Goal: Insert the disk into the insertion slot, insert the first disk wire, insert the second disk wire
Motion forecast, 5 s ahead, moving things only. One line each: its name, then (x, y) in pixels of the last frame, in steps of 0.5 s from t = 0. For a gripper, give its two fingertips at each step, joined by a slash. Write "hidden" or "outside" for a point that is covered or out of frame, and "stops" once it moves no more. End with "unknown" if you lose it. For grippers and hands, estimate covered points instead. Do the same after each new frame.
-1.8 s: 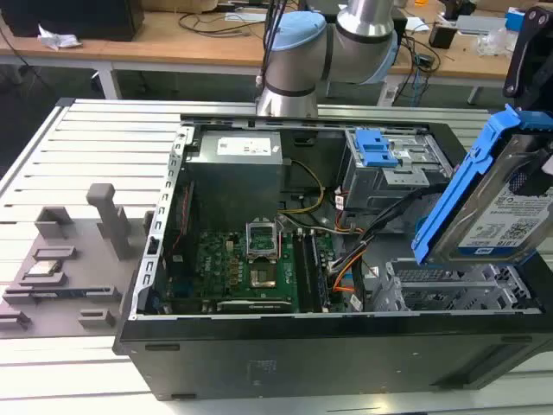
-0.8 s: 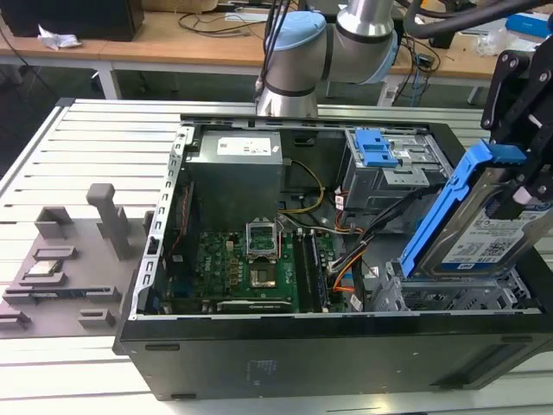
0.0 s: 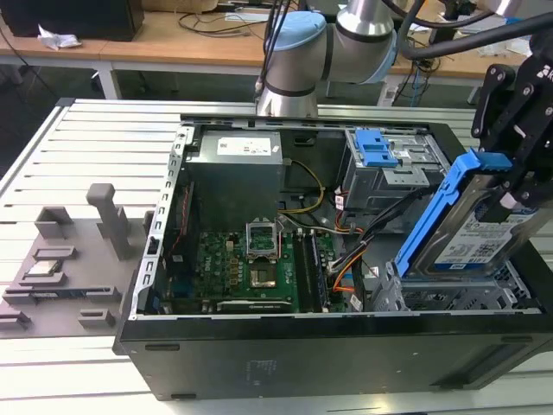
hard disk in blue caddy: (482, 225) (477, 232) (472, 239) (466, 247) (457, 259) (448, 270) (438, 281) (429, 292) stops
black two-finger gripper: (486, 218)/(483, 208) (481, 225)/(478, 215) (476, 231)/(473, 222) (472, 237)/(468, 226) (470, 241)/(463, 228) (467, 246)/(457, 230) (465, 250)/(452, 232) (463, 254)/(447, 233) (458, 248)/(448, 234) (454, 242)/(451, 234) (460, 242)/(456, 234)

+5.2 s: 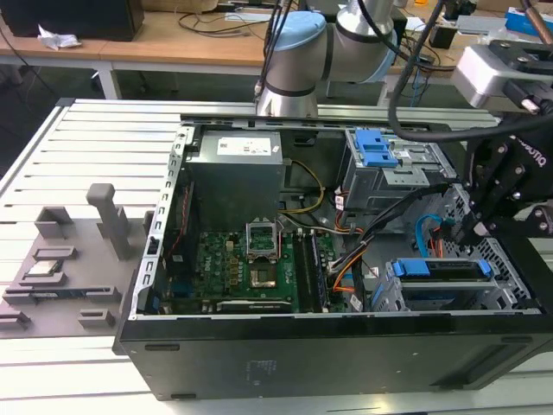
black two-finger gripper: (462, 242)/(459, 234) (485, 239)/(481, 232) (472, 232)/(468, 225) (463, 230)/(458, 222) (460, 233)/(453, 226) (457, 237)/(449, 229) (454, 240)/(446, 232) (453, 241)/(445, 232) (451, 240)/(445, 232) (457, 249)/(451, 241) (463, 260)/(458, 253)

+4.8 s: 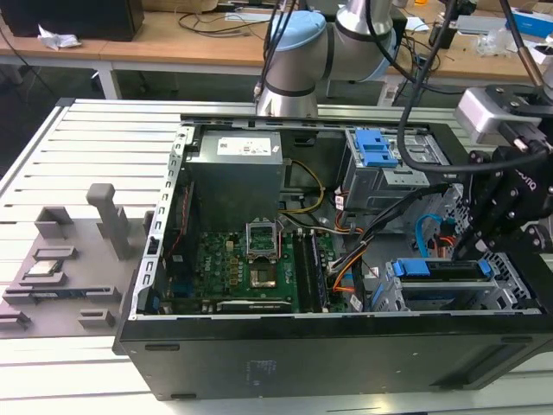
black two-finger gripper: (462, 259)/(458, 251) (464, 263)/(459, 256) (464, 266)/(460, 258) (464, 266)/(460, 259) (464, 267)/(459, 260) (463, 269)/(459, 261) (469, 258)/(464, 249) (476, 246)/(469, 235) (483, 238)/(473, 225) stops

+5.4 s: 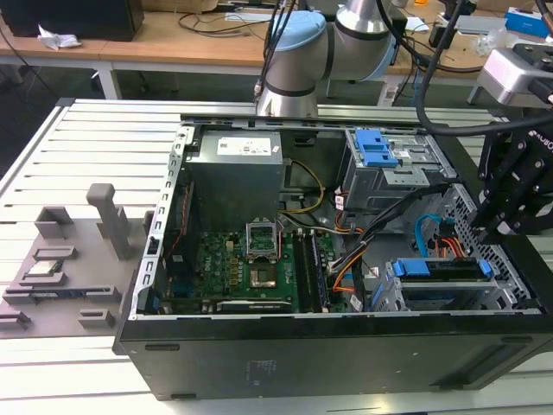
black two-finger gripper: (486, 241)/(475, 220) (476, 239)/(465, 221) (465, 237)/(456, 221) (454, 235)/(446, 222) (446, 234)/(438, 223) (445, 239)/(439, 228) (445, 243)/(439, 234) (445, 248)/(439, 239) (443, 252)/(437, 243) (442, 256)/(435, 246) (444, 259)/(437, 249)

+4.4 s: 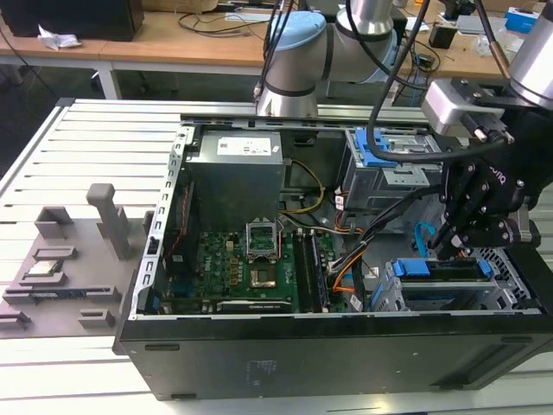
black two-finger gripper: (442, 256)/(435, 246) (443, 258)/(436, 248) (445, 261)/(438, 251) (446, 262)/(439, 252) (446, 262)/(439, 252) (447, 261)/(440, 250) (446, 262)/(439, 252) (446, 265)/(439, 254) (444, 266)/(437, 256) stops

